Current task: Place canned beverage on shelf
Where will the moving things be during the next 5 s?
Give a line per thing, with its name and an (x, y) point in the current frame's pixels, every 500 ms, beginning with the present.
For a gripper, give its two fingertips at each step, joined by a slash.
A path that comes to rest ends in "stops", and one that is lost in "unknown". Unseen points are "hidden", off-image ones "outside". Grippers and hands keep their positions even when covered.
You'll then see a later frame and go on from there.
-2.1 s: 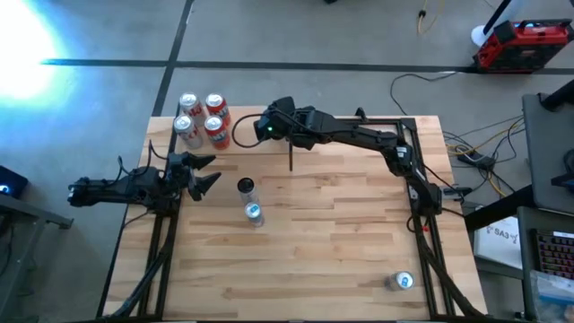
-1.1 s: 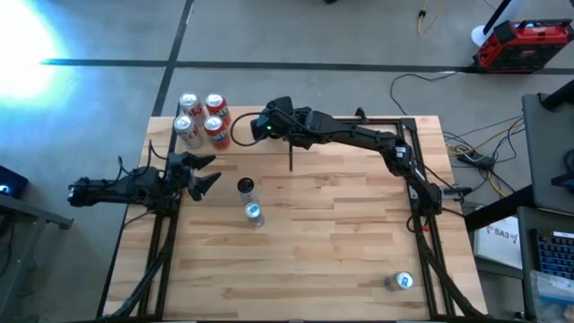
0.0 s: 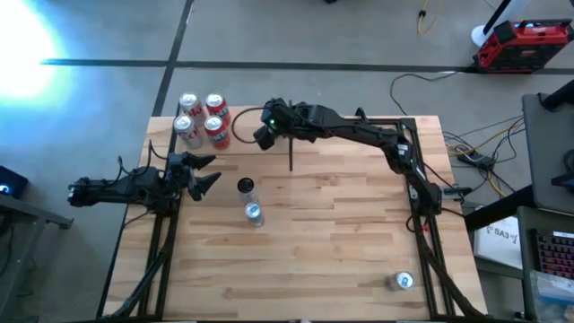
robot's right gripper: (264, 126)/(283, 114) (264, 126)/(280, 112) (263, 125)/(277, 112) (267, 118)/(278, 111) (269, 113)/(282, 107) (269, 107)/(282, 100) stops

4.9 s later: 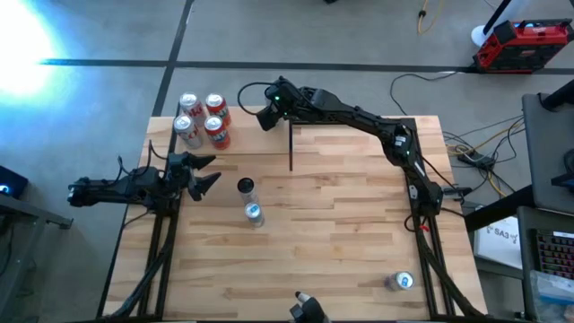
robot's right gripper: (267, 107)/(281, 99) (266, 108)/(283, 101) (272, 121)/(292, 112) (299, 152)/(321, 145) (320, 192)/(343, 188) (356, 241)/(383, 242) (377, 263)/(405, 273) (384, 280)/(410, 299) (394, 281)/(421, 299) (396, 275)/(422, 289) (391, 276)/(416, 289)

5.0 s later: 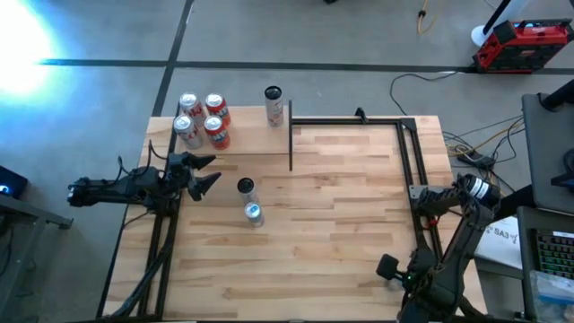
slim silver can with blue tab: (399, 281) (399, 281) (398, 281) hidden hidden hidden hidden (318, 200) (308, 198) (300, 196) hidden
robot's right gripper: (391, 276)/(416, 289) (390, 276)/(414, 288) (394, 278)/(409, 285) (389, 276)/(403, 280) (368, 258)/(382, 257) (333, 229)/(346, 226) (318, 208)/(329, 202) (308, 197)/(317, 189) (296, 197)/(302, 187) (288, 199)/(292, 187) (281, 199)/(282, 187)

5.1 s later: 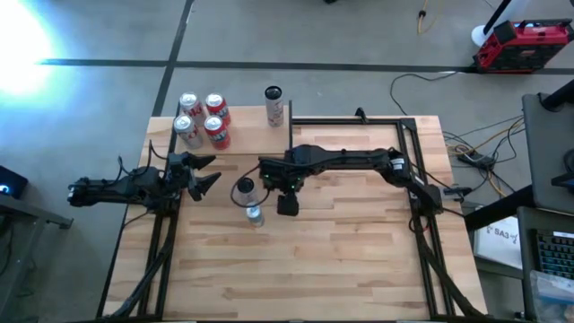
robot's right gripper: (280, 200)/(281, 187) (279, 203)/(278, 189) (278, 204)/(276, 190) (277, 207)/(275, 191) (274, 203)/(280, 182) (269, 196)/(290, 188) (265, 204)/(287, 202) (269, 198)/(290, 198) (269, 193)/(291, 193) (275, 193)/(287, 193) (274, 192)/(288, 190)

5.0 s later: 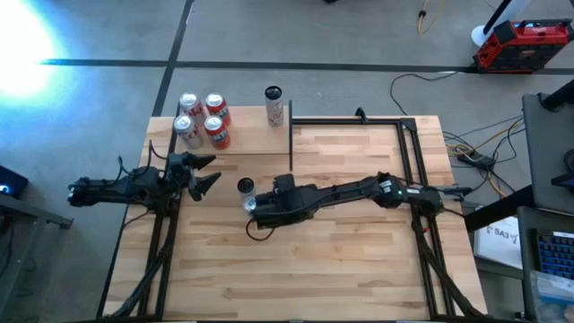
robot's right gripper: (274, 192)/(288, 190) (272, 177)/(285, 170) (268, 153)/(281, 145) (260, 141)/(272, 132) (255, 138)/(263, 126) (250, 138)/(257, 126) (249, 132)/(255, 119) (249, 134)/(255, 121) (247, 134)/(254, 119) (247, 137)/(261, 120) (249, 134)/(269, 122)

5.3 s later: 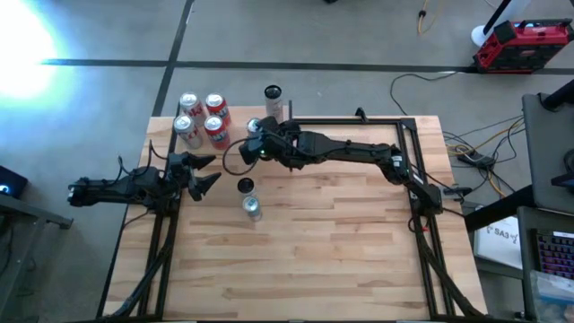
slim silver can with blue tab: (257, 134) (257, 134) (255, 132) (253, 129) (251, 123) (248, 116) (248, 113) stops
robot's right gripper: (251, 132)/(272, 122) (248, 135)/(267, 126) (251, 133)/(262, 128) (249, 129)/(260, 124) (246, 122)/(257, 118) (246, 114)/(257, 109) (245, 113)/(256, 108) (246, 110)/(257, 106) (246, 109)/(257, 105) (245, 110)/(256, 106) (243, 114)/(260, 108)

